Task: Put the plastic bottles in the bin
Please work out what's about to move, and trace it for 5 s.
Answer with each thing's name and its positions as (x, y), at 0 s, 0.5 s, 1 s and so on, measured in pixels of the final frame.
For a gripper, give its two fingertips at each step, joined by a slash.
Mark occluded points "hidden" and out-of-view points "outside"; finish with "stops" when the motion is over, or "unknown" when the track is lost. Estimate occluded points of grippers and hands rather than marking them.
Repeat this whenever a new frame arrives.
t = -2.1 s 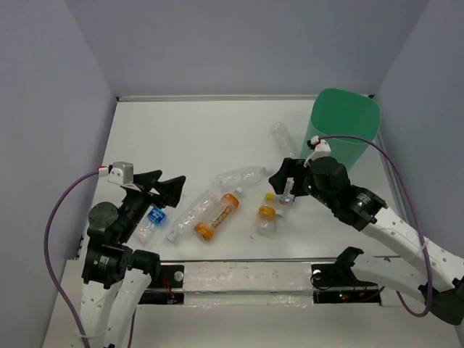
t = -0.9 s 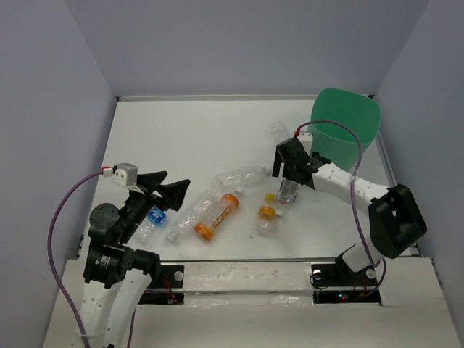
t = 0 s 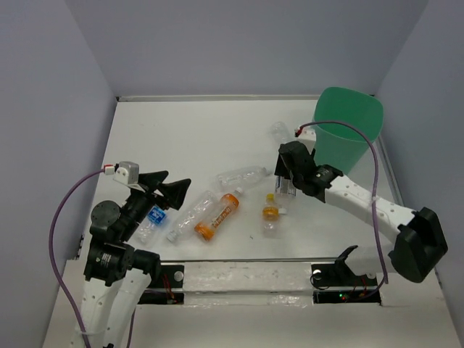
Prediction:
clear bottle with dark label: (286, 181) (301, 139) hidden hidden hidden (336, 135) stops
slim clear bottle with blue-white cap: (286, 145) (286, 145) (286, 145) (286, 145) (286, 145) (286, 145) (287, 146) (282, 125) (355, 74) (333, 119) (327, 128)
right gripper: (277, 174)/(298, 177) (302, 122)/(330, 126) (341, 65)/(381, 72) (325, 70)/(377, 73) (259, 118)/(288, 109) (261, 134)/(286, 125) (264, 142)/(284, 132) (258, 119)/(278, 111) (340, 64)/(371, 69) (335, 78)/(383, 84) (264, 170)/(298, 171)

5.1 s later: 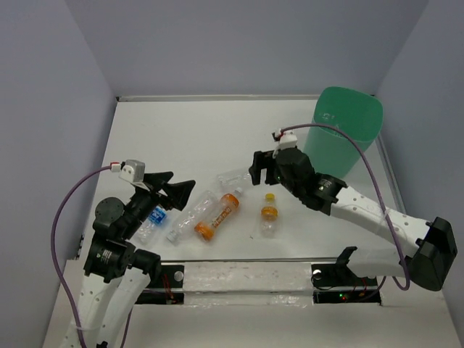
small bottle with yellow cap: (270, 216) (270, 216) (285, 197) (341, 107) hidden hidden (344, 135) stops
orange bottle with white cap: (218, 215) (218, 215) (218, 215) (218, 215) (218, 215) (218, 215) (218, 215) (218, 215) (220, 213) (233, 212) (292, 163)
right gripper: (254, 183)/(286, 183) (259, 223)/(287, 223) (273, 209)/(295, 213) (318, 123)/(349, 130) (321, 104)/(356, 112) (295, 127)/(330, 134) (237, 200)/(261, 209) (222, 214)/(244, 225) (222, 212)/(241, 222) (234, 210)/(249, 221) (284, 164)/(305, 176)

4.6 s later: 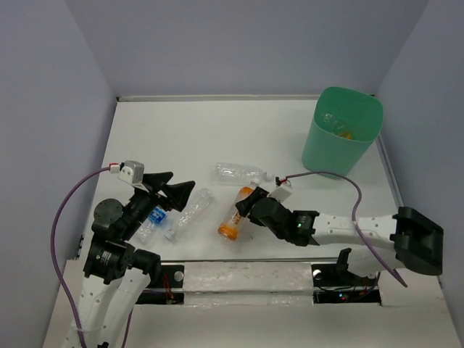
orange bottle with white cap: (239, 211) (310, 147) (377, 87) hidden (349, 132) (349, 132) (349, 132) (349, 132) hidden hidden hidden
wide clear bottle: (241, 175) (241, 175) (241, 175) (241, 175) (241, 175) (242, 174) (268, 147) (285, 129) hidden (328, 116) (328, 116)
right gripper: (239, 210)/(254, 220) (299, 148)/(322, 161) (353, 91)/(386, 105) (312, 111)/(347, 109) (244, 164)/(241, 140) (229, 184)/(222, 163) (250, 145)/(253, 127) (288, 111)/(307, 100) (328, 96)/(367, 96) (289, 121)/(316, 120) (235, 172)/(258, 175)

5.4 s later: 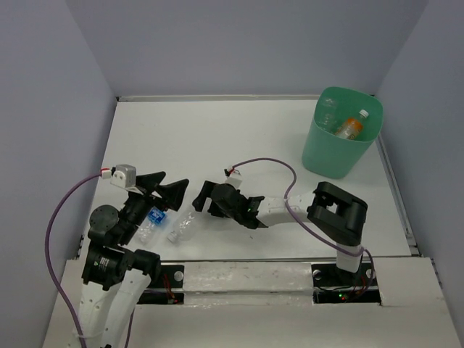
slim clear bottle with white cap: (194, 216) (210, 209) (252, 183) (377, 67) hidden hidden (365, 130) (365, 130) (365, 130) (365, 130) hidden
clear bottle with blue label: (157, 215) (157, 215) (157, 215) (157, 215) (157, 215) (157, 215) (157, 215) (161, 215) (167, 215) (275, 122) (363, 80)
left gripper: (165, 173)/(188, 180) (165, 173)/(189, 181) (165, 173)/(189, 181) (166, 174)/(189, 183) (167, 174)/(190, 184) (159, 173)/(182, 178) (128, 174)/(154, 168) (130, 176)/(155, 169) (132, 175)/(157, 169) (133, 175)/(159, 170) (135, 177)/(161, 177)
right gripper: (196, 208)/(217, 215) (209, 201)/(227, 207) (246, 177)/(263, 183) (360, 67)/(390, 78) (342, 75)/(386, 82) (295, 112)/(333, 116) (187, 208)/(207, 210) (170, 203)/(190, 209) (172, 204)/(189, 211) (283, 128)/(295, 138) (350, 62)/(392, 72)

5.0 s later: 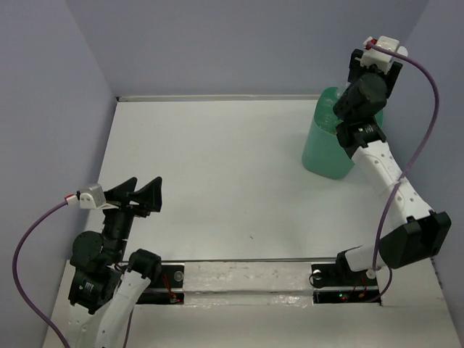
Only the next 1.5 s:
clear bottle with blue label: (368, 78) (355, 103) hidden (345, 121)
left gripper: (136, 178)/(161, 178) (137, 178)/(161, 178) (139, 176)/(164, 175) (147, 171)/(173, 170)
right gripper: (354, 58)/(398, 68) (335, 81)/(377, 84) (333, 85)/(382, 87) (355, 108)/(384, 106)

